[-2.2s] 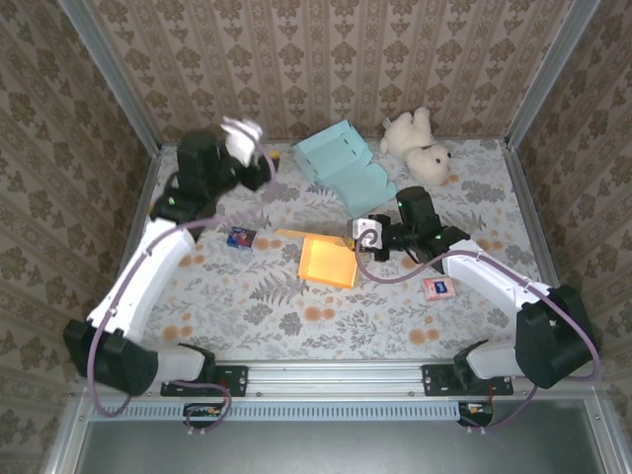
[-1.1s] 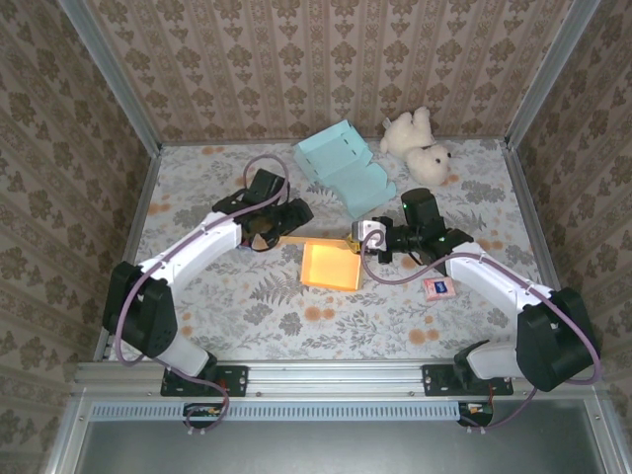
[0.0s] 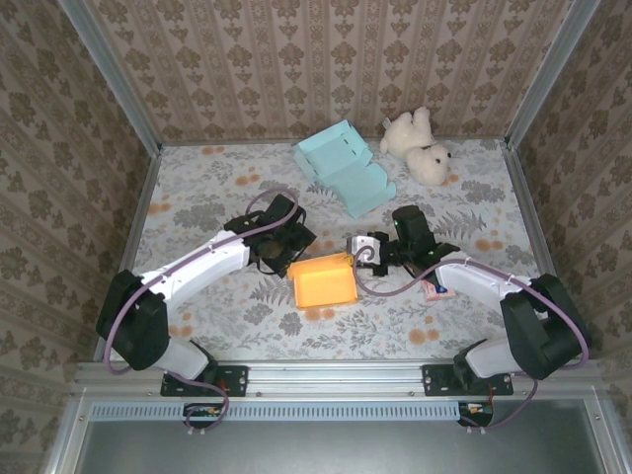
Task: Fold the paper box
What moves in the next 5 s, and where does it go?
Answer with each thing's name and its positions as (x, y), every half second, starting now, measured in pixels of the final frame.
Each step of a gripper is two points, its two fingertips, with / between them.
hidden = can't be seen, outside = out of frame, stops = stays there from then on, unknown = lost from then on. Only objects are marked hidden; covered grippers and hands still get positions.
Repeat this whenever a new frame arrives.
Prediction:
orange paper box: (324, 280) (320, 287) (320, 290) (320, 294) (320, 296) (319, 298) (319, 300) (319, 304) (318, 303) (318, 293) (325, 273)
robot's left gripper: (291, 264)/(309, 243) (289, 269)/(307, 247) (289, 273)/(306, 254) (284, 285)/(301, 266) (283, 284)/(300, 265) (279, 285)/(295, 267) (278, 285)/(295, 267) (274, 293)/(290, 276) (274, 294)/(290, 277) (278, 277)/(293, 262) (290, 248)/(305, 234)
robot's right gripper: (345, 258)/(345, 255) (343, 266)/(343, 263) (341, 267)/(341, 263) (344, 283)/(343, 268) (357, 276)/(359, 254) (363, 236)/(380, 226) (343, 262)/(362, 256) (346, 287)/(364, 281) (341, 288)/(359, 283) (345, 276)/(364, 273) (353, 261)/(373, 260)

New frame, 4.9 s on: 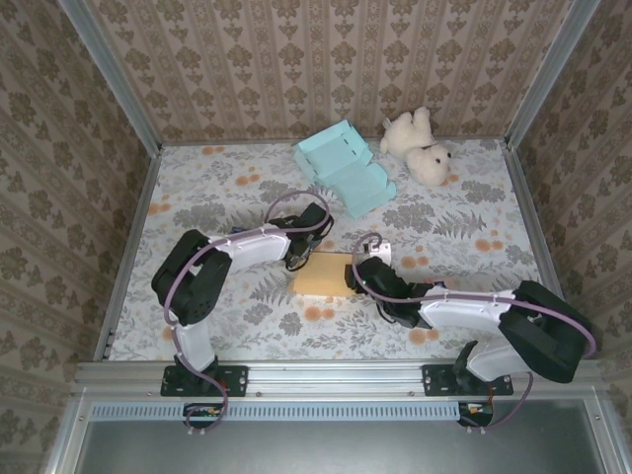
robot's left gripper: (291, 252)/(306, 238) (270, 249)/(290, 236) (267, 270)/(294, 261) (276, 284)/(302, 275) (274, 285)/(299, 272) (282, 289)/(308, 274) (283, 293)/(309, 278) (282, 295)/(307, 280) (283, 294)/(307, 279) stops
robot's right gripper: (352, 266)/(371, 265) (349, 264)/(369, 262) (349, 278)/(368, 274) (345, 278)/(364, 274) (343, 278)/(362, 274) (339, 278)/(357, 274) (335, 277)/(353, 274) (333, 278)/(351, 275) (334, 277)/(352, 274) (338, 285)/(356, 281) (337, 292)/(355, 287)

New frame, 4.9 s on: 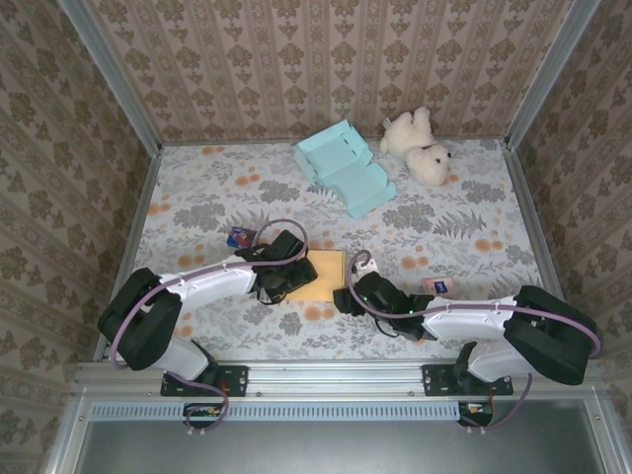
orange paper box: (315, 276) (315, 274) (316, 273) (316, 272) (316, 271) (315, 270) (314, 267) (314, 265) stops
robot's left gripper: (284, 290)/(308, 277) (284, 288)/(308, 275) (284, 287)/(308, 274) (285, 287)/(308, 274) (284, 286)/(308, 273) (284, 285)/(308, 272) (284, 283)/(308, 270) (283, 279)/(308, 268) (284, 276)/(308, 266) stops
robot's right gripper: (337, 291)/(356, 286) (334, 294)/(351, 289) (331, 300)/(346, 296) (331, 299)/(344, 296) (331, 298)/(345, 294) (331, 297)/(345, 293) (331, 294)/(344, 289) (330, 291)/(343, 286) (331, 289)/(344, 284) (336, 288)/(349, 282) (335, 284)/(351, 279)

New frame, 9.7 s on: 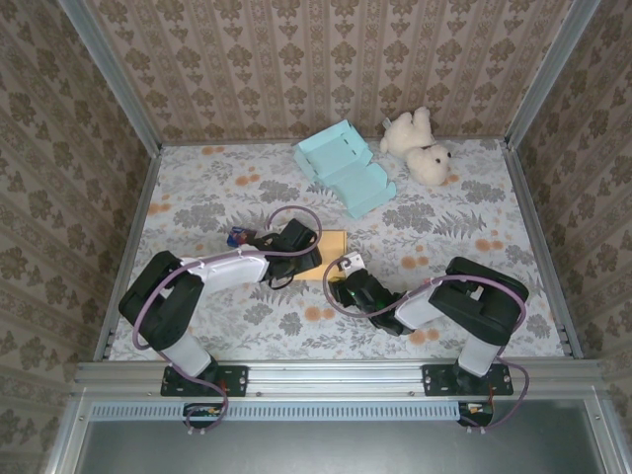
orange paper box: (318, 256) (316, 252) (314, 248) (310, 252) (306, 260) (302, 269) stops
robot's left gripper: (287, 269)/(310, 261) (287, 267)/(310, 259) (285, 263)/(308, 255) (282, 270)/(306, 262) (255, 260)/(282, 251) (256, 242)/(281, 234) (274, 243)/(296, 235) (279, 244)/(301, 237) (282, 243)/(304, 238) (284, 244)/(307, 239) (291, 245)/(313, 239)
robot's right gripper: (334, 278)/(348, 272) (334, 273)/(349, 266) (333, 262)/(348, 256) (339, 255)/(354, 251) (354, 257)/(361, 257) (352, 282)/(352, 282) (339, 282)/(339, 283) (338, 282)/(338, 282) (337, 282)/(337, 283) (337, 280)/(337, 280) (334, 274)/(334, 274)

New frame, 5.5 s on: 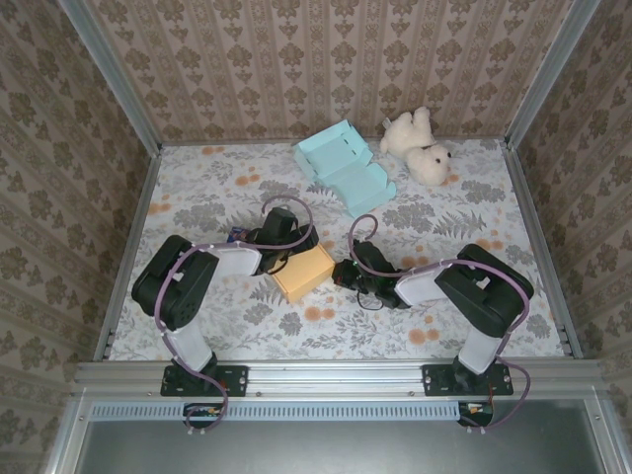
orange paper box: (301, 271) (323, 272) (338, 280) (341, 283) (346, 283) (342, 283) (339, 282) (339, 280) (337, 279) (330, 277) (326, 276)
robot's left gripper: (292, 244)/(313, 237) (296, 246)/(317, 238) (284, 271)/(307, 263) (294, 290)/(318, 286) (306, 299)/(331, 298) (307, 301)/(333, 300) (311, 301)/(336, 300) (319, 304)/(343, 302) (316, 302)/(341, 301) (309, 300)/(335, 299) (288, 281)/(313, 274)
robot's right gripper: (334, 270)/(334, 270) (353, 259)/(353, 259) (369, 250)/(369, 250) (383, 283)/(384, 283) (377, 304)/(377, 304) (371, 310)/(372, 310) (367, 310)/(367, 310) (363, 307)/(363, 307) (355, 308)/(356, 308) (348, 307)/(348, 307) (332, 312)/(332, 312)

